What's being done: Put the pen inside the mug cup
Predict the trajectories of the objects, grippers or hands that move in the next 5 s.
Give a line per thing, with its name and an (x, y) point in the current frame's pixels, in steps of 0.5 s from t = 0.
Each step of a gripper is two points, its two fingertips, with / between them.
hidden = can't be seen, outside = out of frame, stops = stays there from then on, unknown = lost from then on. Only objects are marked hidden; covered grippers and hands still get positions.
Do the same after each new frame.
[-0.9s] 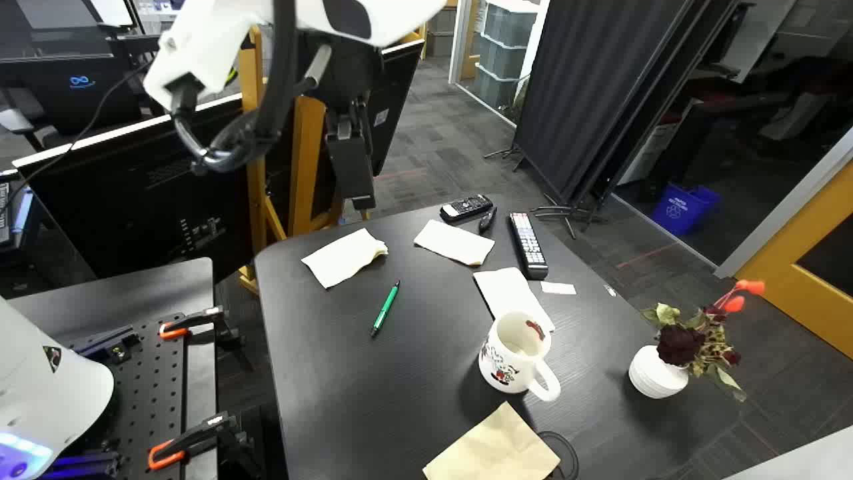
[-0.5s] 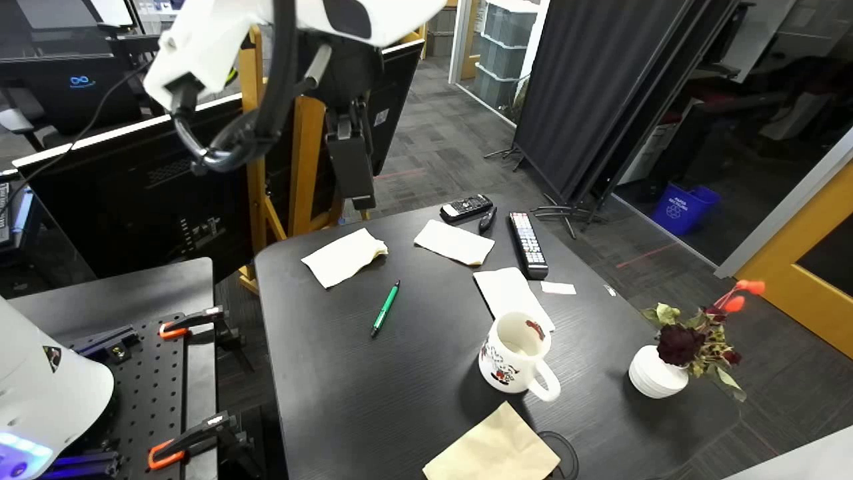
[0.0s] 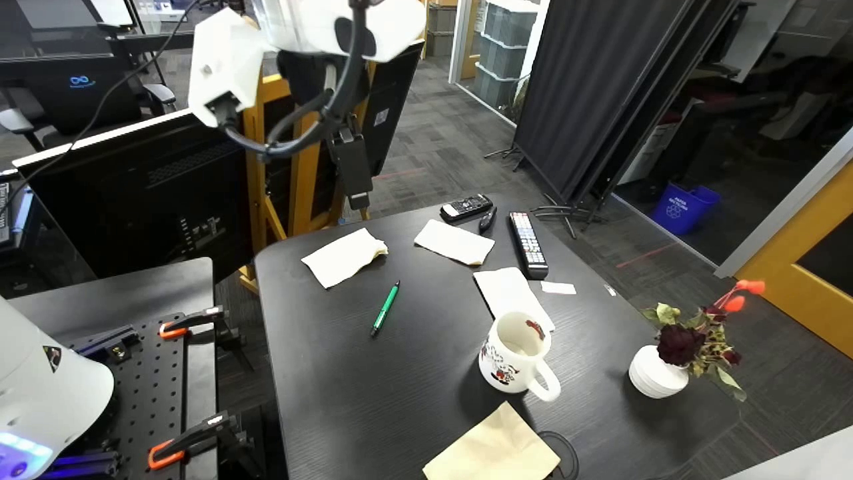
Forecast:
green pen: (385, 308) (385, 308) (385, 308) (385, 308) (385, 308) (385, 308) (385, 308) (386, 308) (397, 312) (411, 293) (439, 262)
gripper: (363, 203)/(346, 158) (381, 227)/(348, 198) (398, 251)/(362, 227) (400, 257)/(362, 234) (422, 279)/(381, 261) (432, 291)/(390, 277) (429, 300)/(388, 287) (421, 306)/(386, 297) (411, 303)/(401, 300) (414, 289)/(409, 288) (453, 248)/(448, 246)

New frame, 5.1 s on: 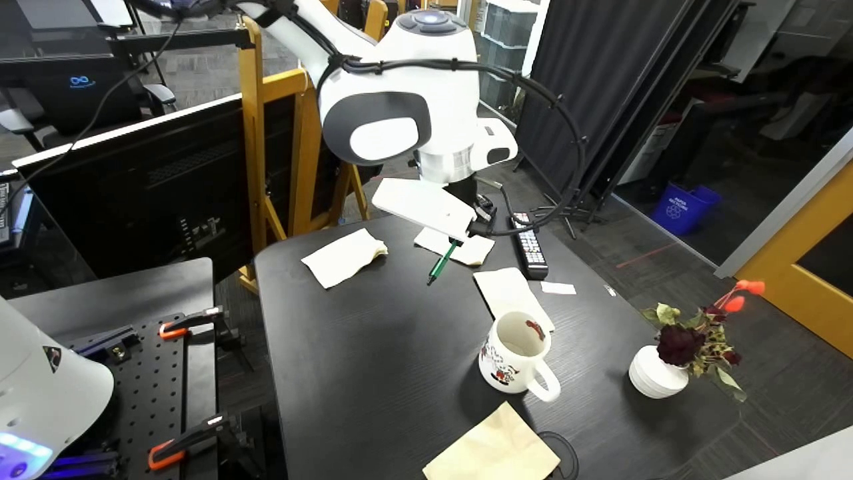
green pen: (448, 253) (457, 243) (457, 244) (481, 238) (519, 246) (533, 252) (542, 258) (552, 265) (548, 278) (545, 292) (537, 311)
gripper: (461, 242)/(456, 240) (471, 232)/(466, 229) (471, 232)/(466, 230) (493, 226)/(487, 224) (536, 227)/(530, 224) (574, 248)/(568, 245) (572, 245)/(567, 242) (571, 250)/(566, 248) (564, 272)/(561, 269) (560, 284)/(557, 280) (565, 295)/(561, 288)

